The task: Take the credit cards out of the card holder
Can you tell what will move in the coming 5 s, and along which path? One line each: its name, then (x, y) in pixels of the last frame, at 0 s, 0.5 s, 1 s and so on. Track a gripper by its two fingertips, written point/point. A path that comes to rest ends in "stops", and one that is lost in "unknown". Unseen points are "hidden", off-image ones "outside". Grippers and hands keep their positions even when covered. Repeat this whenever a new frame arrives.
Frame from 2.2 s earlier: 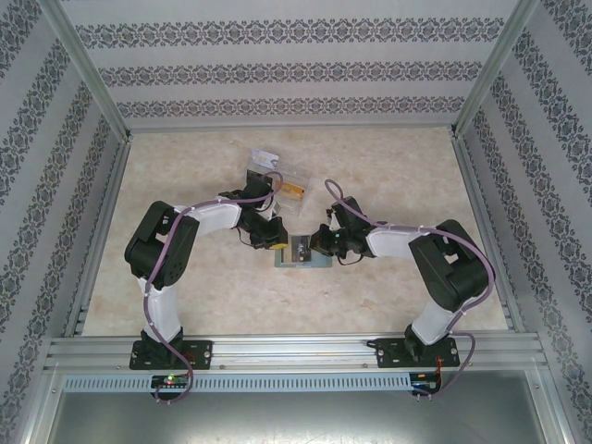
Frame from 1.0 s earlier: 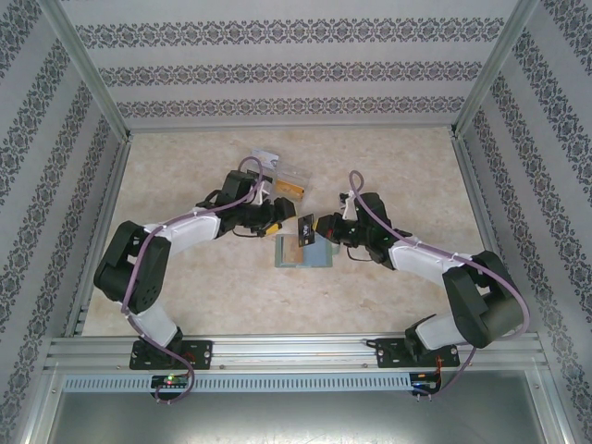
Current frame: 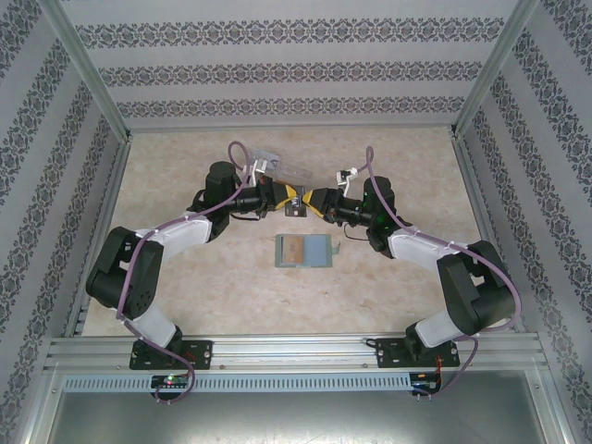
black VIP card: (295, 202) (291, 195) (276, 204) (262, 190) (256, 175) (258, 176) (259, 177) stops
robot's left gripper: (295, 194)/(295, 194) (290, 187)/(290, 187) (256, 201)/(268, 186) (204, 226)/(229, 209) (200, 226)/(226, 210) (206, 225)/(231, 208) (208, 225)/(233, 208) (208, 220)/(233, 203) (207, 220)/(232, 203) (208, 220)/(233, 203) (216, 224)/(240, 207)
robot's right gripper: (304, 199)/(306, 203) (296, 200)/(297, 203) (283, 208)/(284, 208) (267, 193)/(267, 193) (259, 174)/(259, 173) (262, 173)/(262, 173) (265, 174)/(265, 173) (263, 175)/(263, 175) (265, 179)/(266, 177) (263, 178)/(270, 170) (279, 219)/(300, 212)

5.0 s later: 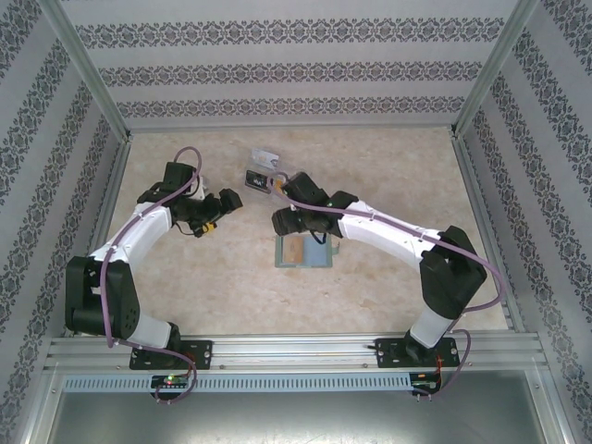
orange card: (293, 249) (293, 249) (293, 249) (294, 249) (295, 249) (295, 249) (297, 249) (302, 249) (312, 250) stops
robot's left gripper: (217, 224)/(240, 208) (228, 227)/(251, 211) (248, 235)/(266, 224) (266, 238)/(276, 232) (281, 239)/(286, 236) (284, 245)/(290, 241) (288, 243)/(292, 241) (301, 238)/(308, 234) (307, 238)/(312, 235) (298, 240)/(303, 238) (298, 243)/(303, 240)
robot's right gripper: (281, 222)/(302, 216) (296, 242)/(313, 242) (301, 244)/(316, 244) (302, 245)/(315, 244) (304, 245)/(314, 245) (305, 244)/(313, 244) (305, 244)/(314, 244) (310, 219)/(324, 222) (328, 223)/(337, 225) (319, 242)/(324, 243) (317, 246)/(324, 246)

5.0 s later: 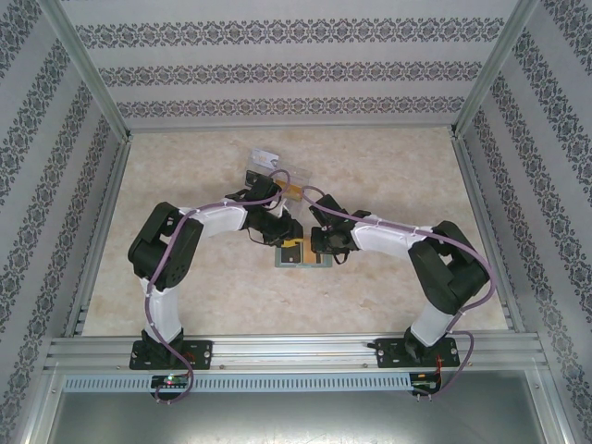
orange card: (312, 250) (310, 249) (310, 249) (308, 248) (296, 241) (287, 228) (286, 218) (285, 207) (284, 197) (286, 193) (288, 191)
robot's left gripper: (298, 243)/(303, 240) (298, 246)/(304, 244) (300, 246)/(304, 244) (301, 246)/(301, 246) (290, 236)/(290, 236) (279, 224)/(279, 224) (274, 191)/(274, 190) (274, 186)/(274, 186) (240, 211)/(254, 198) (193, 215)/(223, 206) (187, 219)/(218, 212)
robot's right gripper: (317, 246)/(324, 246) (313, 245)/(321, 246) (313, 245)/(320, 246) (313, 245)/(320, 246) (315, 243)/(322, 245) (300, 226)/(315, 231) (291, 196)/(301, 205) (290, 191)/(292, 194) (291, 203)/(292, 203) (291, 191)/(291, 191) (295, 183)/(296, 182)

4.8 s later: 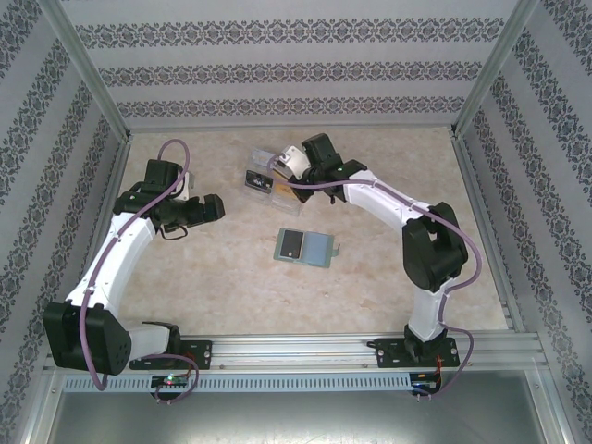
robot's left gripper: (188, 220)/(219, 212) (187, 219)/(218, 212) (189, 220)/(220, 213) (192, 221)/(222, 214) (196, 224)/(225, 215) (212, 231)/(238, 217) (218, 232)/(243, 216) (233, 233)/(252, 221) (267, 245)/(274, 241) (276, 250)/(278, 249) (277, 251)/(279, 250)
robot's right gripper: (293, 182)/(293, 182) (294, 188)/(294, 187) (294, 187)/(295, 185) (293, 187)/(303, 176) (292, 210)/(311, 206) (288, 235)/(302, 235) (278, 242)/(291, 241) (277, 245)/(288, 245) (296, 248)/(301, 249) stops

